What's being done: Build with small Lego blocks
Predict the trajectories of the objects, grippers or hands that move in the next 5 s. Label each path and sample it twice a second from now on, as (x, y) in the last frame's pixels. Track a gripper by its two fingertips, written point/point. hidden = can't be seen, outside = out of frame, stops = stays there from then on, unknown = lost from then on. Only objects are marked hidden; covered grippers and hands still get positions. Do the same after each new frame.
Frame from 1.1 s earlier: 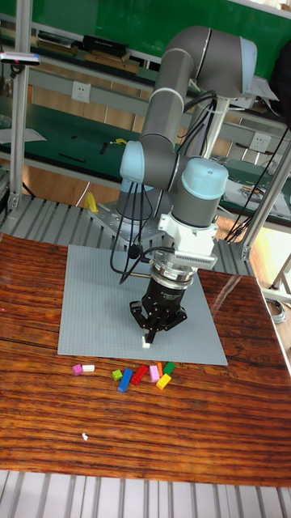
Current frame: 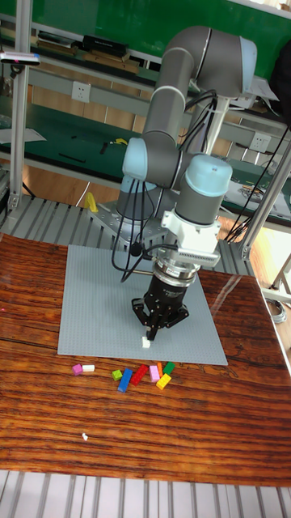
black robot gripper: (149, 339)/(152, 339) (149, 333)/(152, 334) (153, 333)/(159, 334) (155, 333)/(163, 334) (155, 336)/(163, 337) (155, 339)/(162, 340) (156, 338)/(162, 339) (158, 337)/(162, 337) (160, 335)/(163, 335) (163, 336)/(166, 337) (165, 337)/(168, 338)

